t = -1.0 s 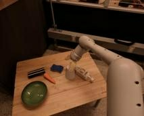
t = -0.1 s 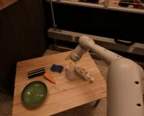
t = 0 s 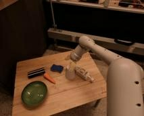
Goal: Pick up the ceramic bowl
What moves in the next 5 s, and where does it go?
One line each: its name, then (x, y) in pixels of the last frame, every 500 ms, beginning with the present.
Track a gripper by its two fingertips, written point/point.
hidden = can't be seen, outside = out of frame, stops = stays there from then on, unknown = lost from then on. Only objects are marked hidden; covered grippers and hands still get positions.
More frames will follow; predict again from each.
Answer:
robot's right gripper: (68, 71)/(64, 60) (68, 71)/(64, 60) (68, 71)/(64, 60) (67, 70)/(61, 58) (65, 71)/(54, 58) (63, 71)/(51, 59) (57, 75)/(43, 66) (56, 76)/(41, 68) (53, 81)/(38, 78) (52, 84)/(37, 82) (49, 89)/(40, 87)

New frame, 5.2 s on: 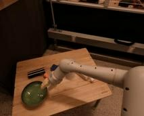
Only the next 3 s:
robot's right gripper: (49, 90)/(39, 88) (50, 92)/(40, 91) (50, 93)/(40, 93) (49, 93)/(40, 93) (49, 92)/(39, 91) (45, 91)/(43, 91) (46, 91)/(45, 91)

